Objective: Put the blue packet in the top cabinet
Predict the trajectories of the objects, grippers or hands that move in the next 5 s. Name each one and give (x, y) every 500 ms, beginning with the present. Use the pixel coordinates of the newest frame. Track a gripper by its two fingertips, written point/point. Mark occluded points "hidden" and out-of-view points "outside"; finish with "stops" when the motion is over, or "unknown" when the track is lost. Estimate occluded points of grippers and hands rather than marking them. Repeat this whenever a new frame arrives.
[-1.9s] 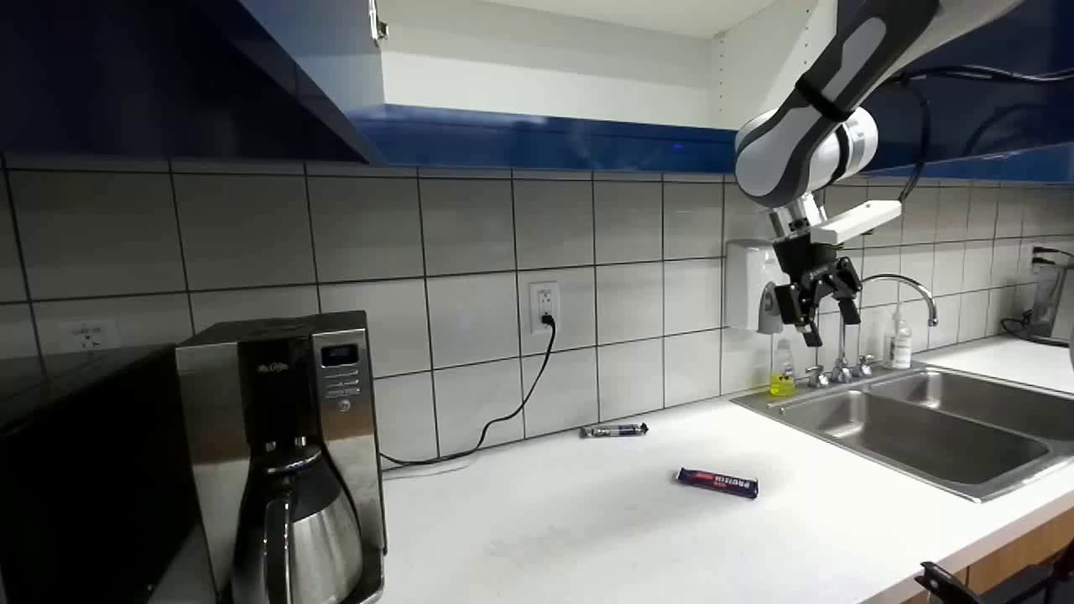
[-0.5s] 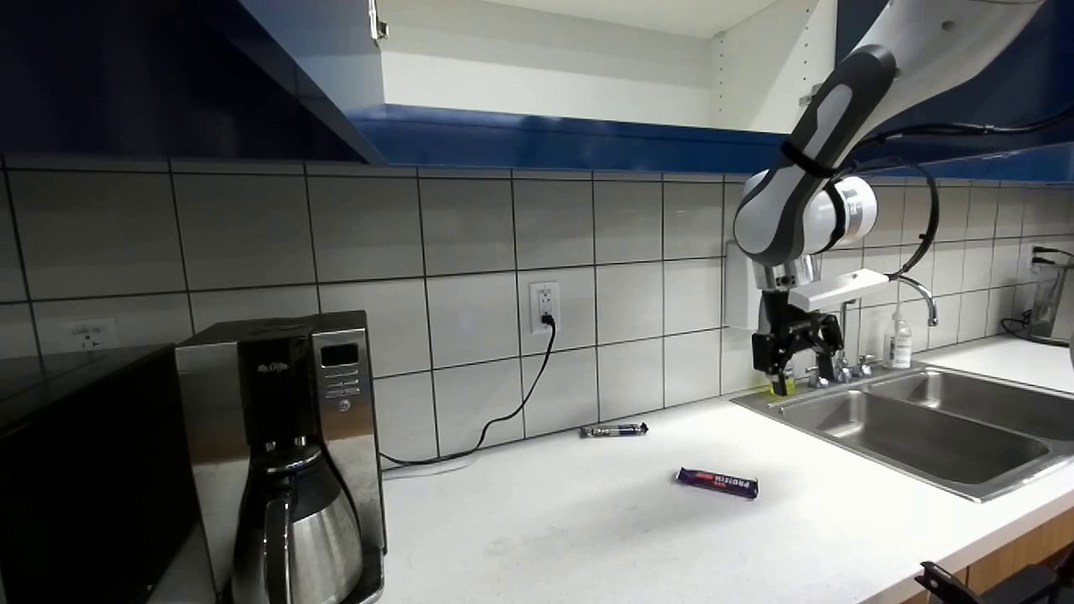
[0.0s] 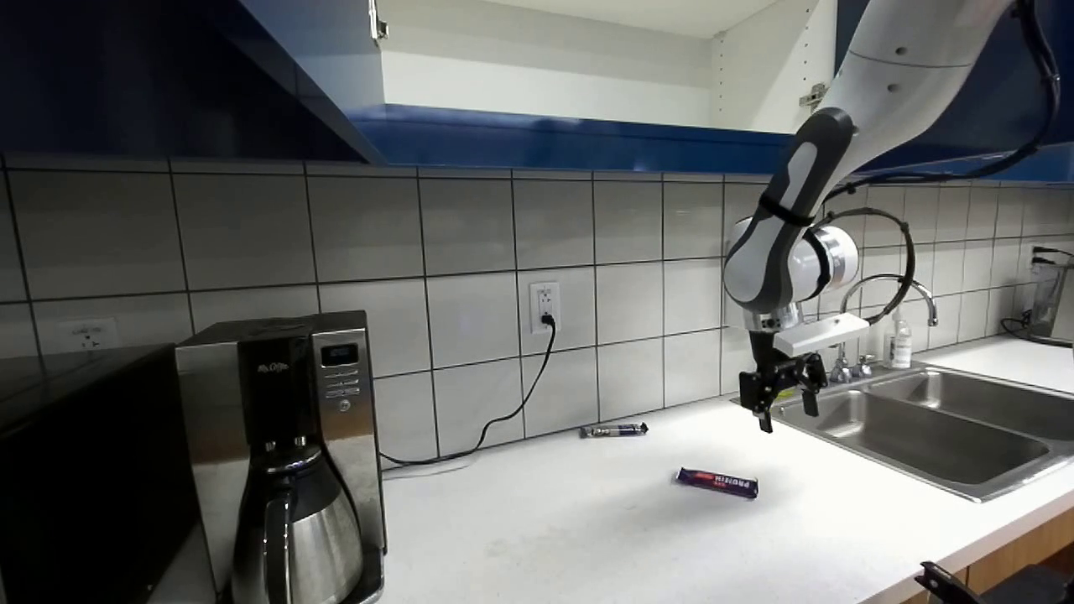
gripper: (810, 414)/(771, 431) (784, 434)/(749, 451) (761, 449)/(731, 469) (753, 451)/(738, 475) (736, 456)/(728, 481) (727, 459)/(722, 483) (725, 464)/(720, 488) (725, 470)/(720, 494) (726, 472)/(721, 496) (728, 485)/(725, 497) (728, 485)/(726, 495)

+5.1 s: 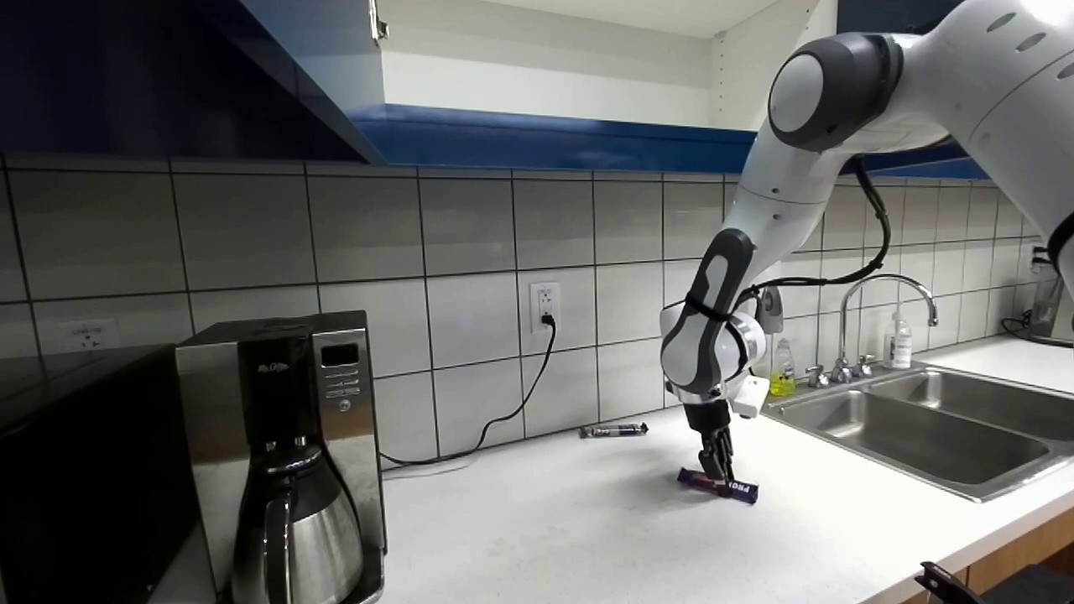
blue protein bar packet: (718, 485) (719, 463) (725, 443) (742, 435) (763, 423) (785, 363) (771, 257) (752, 169) (735, 91) (714, 63) (684, 91)
gripper: (729, 484)/(726, 495) (730, 463)/(728, 473) (739, 444)/(733, 454) (755, 437)/(744, 446) (779, 426)/(766, 436) (806, 368)/(793, 378) (790, 257)/(775, 266) (763, 159)/(747, 166) (745, 96)/(728, 102) (727, 69)/(710, 74) (697, 98)/(680, 103)

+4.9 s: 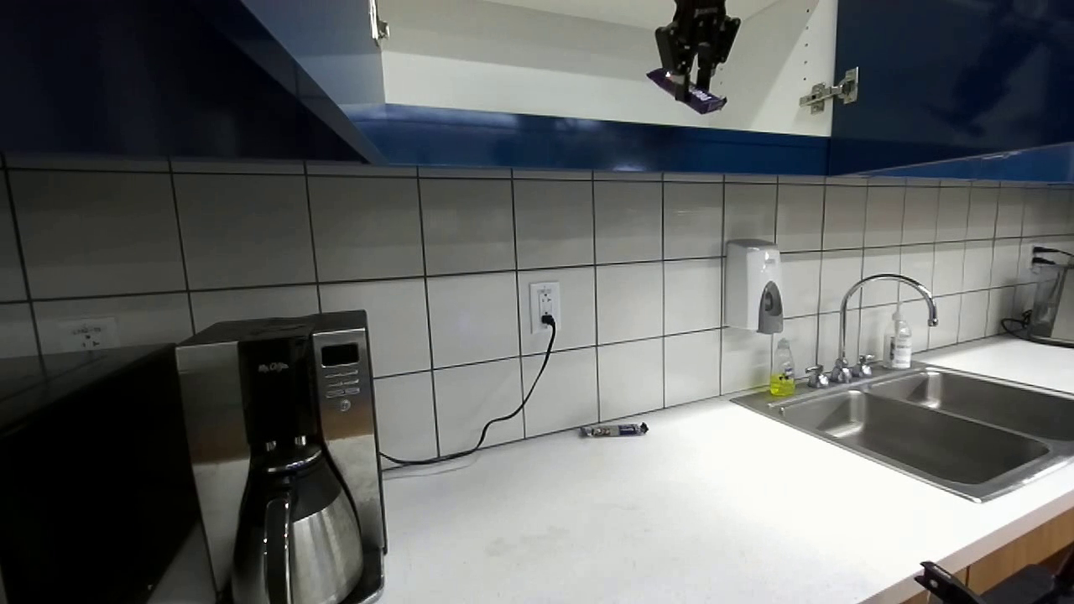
blue protein bar packet: (686, 91) (669, 94) (661, 94) (655, 103) (658, 122) stops
gripper: (700, 96)/(683, 100) (682, 99)/(665, 103) (675, 99)/(658, 103) (669, 108)/(652, 112) (670, 112)/(644, 118) (681, 102)/(640, 110) (695, 81)/(653, 89) (718, 60)/(673, 68) (748, 80)/(702, 90) (775, 153)/(731, 168) (801, 226)/(763, 246)

